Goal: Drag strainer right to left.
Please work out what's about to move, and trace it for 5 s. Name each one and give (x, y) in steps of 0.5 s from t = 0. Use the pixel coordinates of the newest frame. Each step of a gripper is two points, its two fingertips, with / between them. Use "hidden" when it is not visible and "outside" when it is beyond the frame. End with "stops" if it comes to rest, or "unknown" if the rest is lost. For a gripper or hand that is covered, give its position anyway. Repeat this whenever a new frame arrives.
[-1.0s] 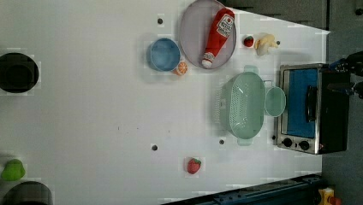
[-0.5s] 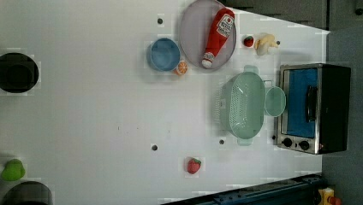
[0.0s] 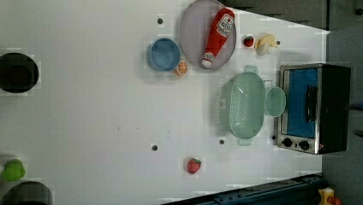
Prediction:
green oval strainer: (243, 105) (243, 105) (243, 105) (243, 105) (239, 104) (231, 103) (211, 109) (198, 109) (185, 104) (162, 103) (143, 106)
blue bowl: (164, 55) (164, 55) (164, 55) (164, 55) (164, 55) (164, 55) (164, 55) (164, 55) (164, 55) (159, 49) (159, 49)
black robot gripper: (347, 107)/(354, 133) (262, 113)/(271, 137) (246, 104)/(251, 126) (235, 101)/(237, 122) (228, 100)/(230, 122) (219, 99)/(220, 121) (196, 105)/(197, 128) (181, 102)/(179, 127) (168, 91)/(167, 119) (141, 91)/(142, 119) (120, 94)/(121, 123)

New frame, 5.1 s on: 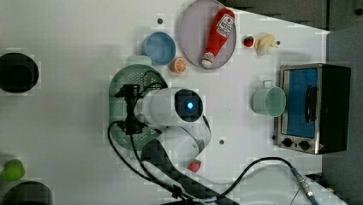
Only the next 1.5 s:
black robot gripper: (115, 95)/(116, 125) (127, 109)/(135, 138) (187, 91)/(202, 123) outside

